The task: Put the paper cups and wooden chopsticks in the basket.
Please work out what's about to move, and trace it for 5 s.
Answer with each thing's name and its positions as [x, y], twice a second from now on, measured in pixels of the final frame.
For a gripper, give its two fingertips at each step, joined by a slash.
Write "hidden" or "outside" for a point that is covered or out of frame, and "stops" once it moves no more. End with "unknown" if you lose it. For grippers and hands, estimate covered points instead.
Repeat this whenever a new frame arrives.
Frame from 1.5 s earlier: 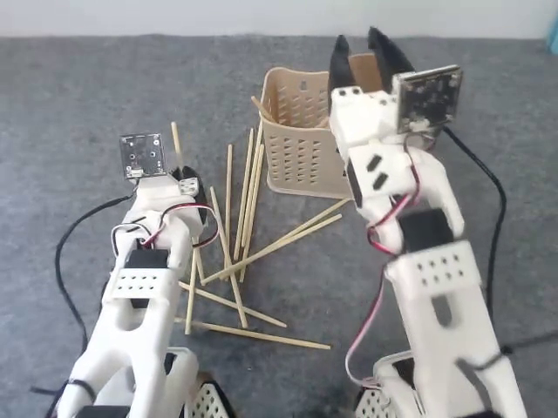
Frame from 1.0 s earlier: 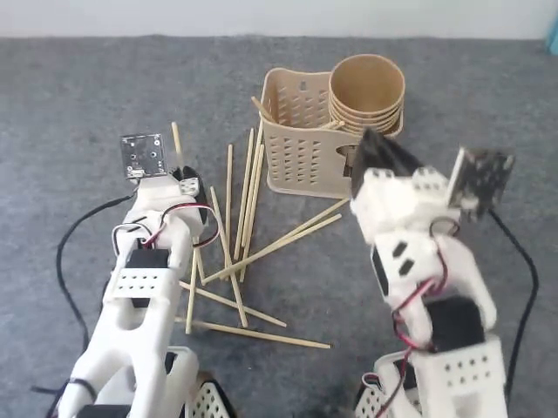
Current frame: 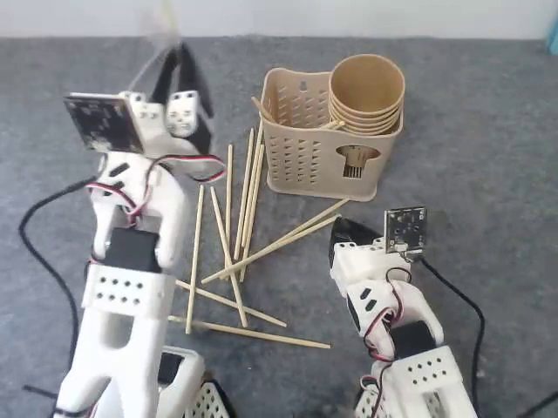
wooden chopstick: [183, 74] [227, 94] [272, 114] [306, 133] [304, 140] stops
left gripper: [173, 45]/[184, 42] [208, 40]/[233, 39] [242, 35]/[282, 37] [259, 44]/[310, 48] [198, 116]/[247, 117] [139, 201]/[172, 194] [120, 218]/[150, 207] [92, 216]/[118, 201] stops
right gripper: [337, 218]/[342, 218] [337, 218]/[342, 218] [337, 218]/[342, 218] [337, 218]/[342, 218] [334, 226]/[340, 225] [321, 262]/[329, 258] [291, 277]/[302, 268] [243, 256]/[263, 241] [217, 244]/[241, 228] [214, 236]/[232, 225] [216, 235]/[227, 229]

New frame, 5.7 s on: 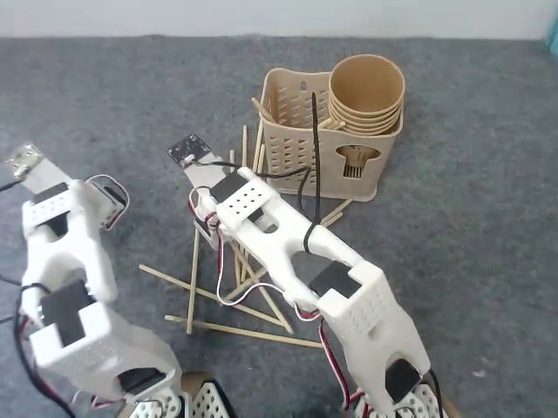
wooden chopstick: [250, 273] [259, 276] [259, 258] [257, 248] [258, 242] [258, 241] [251, 223] [272, 163] [317, 115] [352, 75] [344, 75]
wooden chopstick: [194, 259] [194, 259] [194, 259] [194, 259] [186, 242] [175, 259] [180, 239] [171, 228] stops
wooden chopstick: [282, 257] [292, 265] [322, 286] stops
left gripper: [89, 214]/[115, 199] [124, 218]/[153, 207] [164, 221]/[199, 219] [178, 207]/[208, 209] [192, 205]/[199, 206] [175, 213]/[183, 213] [174, 181]/[182, 179] [160, 171]/[167, 169] [157, 170]/[165, 168] stops
right gripper: [220, 234]/[228, 229] [228, 233]/[235, 228] [239, 228]/[246, 224] [242, 219]/[248, 216] [243, 213]/[250, 210] [243, 212]/[250, 209] [236, 182]/[243, 178] [252, 136]/[262, 132] [317, 93]/[332, 91] [370, 55]/[386, 54] [362, 44]/[376, 44]

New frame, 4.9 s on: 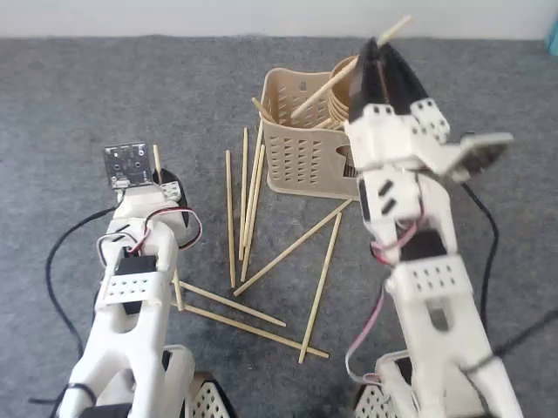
wooden chopstick: [350, 68] [319, 106] [304, 124] [300, 130] stops
wooden chopstick: [167, 226] [167, 226] [166, 227] [162, 222] [149, 162] [184, 79] [233, 35] [268, 44] [296, 82] [305, 98] [305, 98]
left gripper: [155, 169]/[163, 167] [155, 169]/[163, 167] [153, 170]/[161, 168] [144, 165]/[153, 162] [124, 103]/[134, 100] [154, 26]/[166, 24] [206, 0]/[219, 0] [250, 0]/[263, 0] [240, 4]/[272, 3] [202, 83]/[243, 82] [179, 190]/[214, 190]
right gripper: [371, 40]/[384, 41] [329, 57]/[347, 54] [331, 88]/[342, 87] [339, 152]/[346, 152] [337, 198]/[343, 198] [333, 206]/[340, 206] [339, 203]/[345, 203] [343, 201]/[349, 201] [343, 201]/[349, 201] [338, 213]/[344, 212] [330, 234]/[338, 231]

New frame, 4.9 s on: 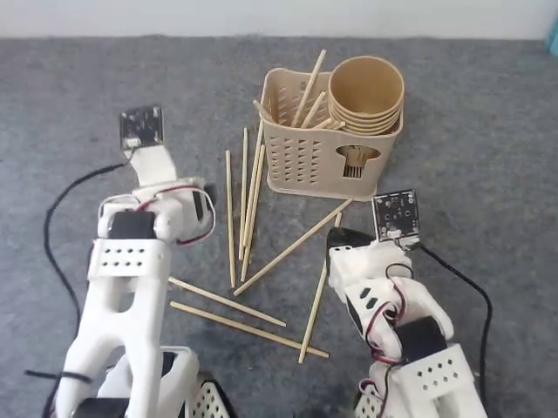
wooden chopstick: [230, 219] [230, 219] [230, 219] [230, 219] [230, 219] [230, 219] [231, 219] [230, 219] [224, 220] [220, 221] [219, 225]
wooden chopstick: [243, 193] [243, 193] [243, 193] [243, 193] [243, 193] [243, 193] [243, 193] [239, 193] [228, 193] [217, 191] [206, 186]
wooden chopstick: [320, 287] [320, 287] [320, 287] [320, 287] [321, 288] [329, 290] [337, 286] [341, 282] [341, 282] [342, 281] [347, 277]
left gripper: [177, 185]/[212, 185] [187, 211]/[221, 209] [188, 210]/[222, 207] [190, 208]/[224, 205] [192, 207]/[225, 204] [192, 207]/[225, 204] [195, 202]/[228, 199] [202, 190]/[230, 188] [210, 178]/[227, 177] [214, 168]/[222, 168] [204, 164]/[212, 164]
right gripper: [331, 229]/[337, 227] [325, 254]/[342, 247] [325, 251]/[342, 245] [325, 248]/[343, 242] [325, 245]/[342, 240] [334, 242]/[341, 240] [344, 237]/[352, 236] [350, 233]/[357, 233] [350, 233]/[357, 233] [351, 232]/[359, 232] [358, 228]/[366, 228]

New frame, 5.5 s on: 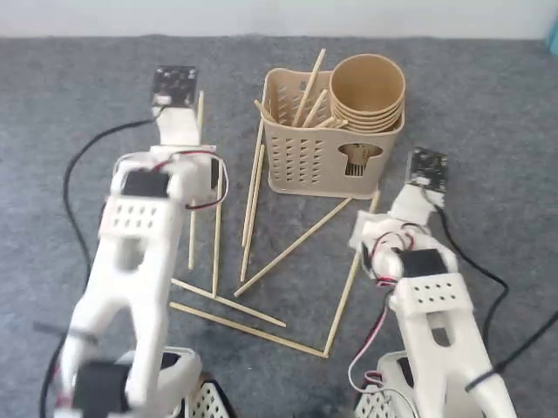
wooden chopstick: [196, 180] [174, 155] [142, 173] [135, 195] [130, 198] [129, 197] [140, 153] [152, 108] [222, 49] [279, 42] [298, 66]
wooden chopstick: [351, 273] [379, 217] [413, 130] [394, 28] [344, 52] [280, 95] [280, 95] [280, 95] [280, 95] hidden hidden
left gripper: [194, 160]/[202, 160] [168, 139]/[179, 138] [132, 156]/[144, 153] [121, 175]/[133, 172] [116, 179]/[126, 175] [115, 177]/[126, 173] [125, 135]/[139, 131] [135, 93]/[153, 88] [205, 24]/[221, 21] [269, 0]/[282, 0] [253, 34]/[278, 34]
right gripper: [364, 223]/[372, 223] [397, 174]/[409, 176] [434, 107]/[453, 109] [418, 0]/[436, 0] [364, 0]/[375, 0] [361, 33]/[392, 35] [375, 111]/[396, 111] [389, 188]/[399, 187] [405, 219]/[410, 218] stops

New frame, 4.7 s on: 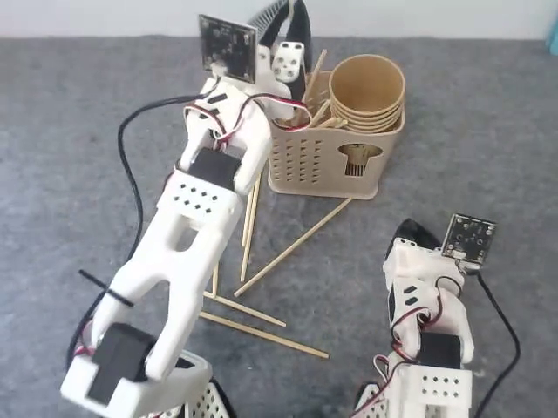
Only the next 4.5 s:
wooden chopstick: [294, 48] [301, 78] [305, 96] stops
wooden chopstick: [293, 247] [293, 247] [293, 247] [293, 247] [293, 247] [293, 247] [293, 248] [307, 251] [340, 254] [359, 255]
left gripper: [288, 0]/[299, 0] [230, 57]/[264, 57] [182, 139]/[224, 139] [173, 197]/[209, 195] [175, 206]/[209, 202] stops
right gripper: [405, 219]/[410, 218] [403, 224]/[409, 223] [399, 229]/[405, 228] [369, 224]/[375, 223] [323, 228]/[336, 224] [303, 232]/[322, 233] [304, 231]/[318, 238] [319, 233]/[326, 238] [350, 232]/[357, 236] [369, 231]/[376, 234]

